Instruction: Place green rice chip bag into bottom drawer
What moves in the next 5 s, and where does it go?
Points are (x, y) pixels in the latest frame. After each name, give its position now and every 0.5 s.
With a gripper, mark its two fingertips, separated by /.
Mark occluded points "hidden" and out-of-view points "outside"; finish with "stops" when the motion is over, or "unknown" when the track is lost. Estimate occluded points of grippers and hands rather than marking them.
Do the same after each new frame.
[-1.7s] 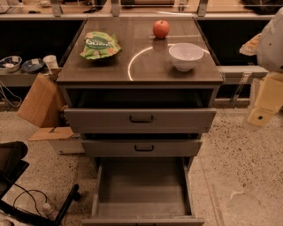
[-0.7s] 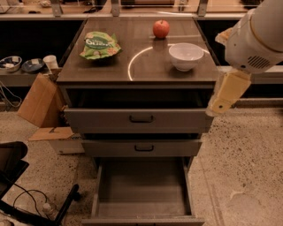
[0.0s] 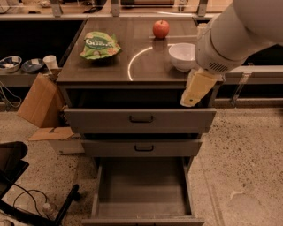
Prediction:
robot gripper: (185, 104)/(199, 28) (170, 97)/(180, 22) (145, 84)/(154, 16) (115, 69)/(123, 9) (104, 63)/(107, 10) (100, 62)/(100, 15) (94, 62)/(100, 21) (90, 67)/(88, 36) (86, 62)/(87, 37) (85, 57)/(88, 40) (86, 53)/(88, 46)

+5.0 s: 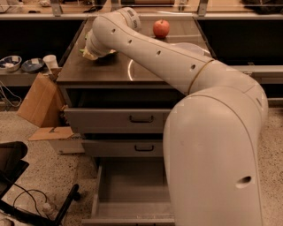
green rice chip bag: (98, 45) (107, 42) (122, 44) (141, 48) (160, 52) (163, 60) (176, 96) (165, 148) (156, 161) (156, 168) (160, 185)
robot gripper: (86, 53)/(88, 46) (94, 45)/(95, 40) (108, 41)/(110, 35) (126, 38)/(128, 32) (144, 35)/(145, 28) (147, 43)/(150, 35) (165, 79)/(171, 69) (158, 134)/(161, 128) (151, 147)/(154, 143) (151, 155)/(154, 151) (158, 172)/(160, 169)

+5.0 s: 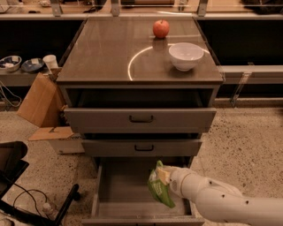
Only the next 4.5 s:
green rice chip bag: (160, 185) (158, 186) (153, 187) (147, 187) (147, 187) (144, 184) (133, 181) (123, 179) stops
robot gripper: (158, 172)/(160, 169) (157, 174)/(158, 171) (151, 176)/(153, 173) (146, 177)/(148, 174) (146, 177)/(148, 174) (142, 177)/(143, 174) (138, 177)/(139, 175) (137, 178)/(138, 175) (142, 190)/(143, 186) (145, 201)/(146, 197)

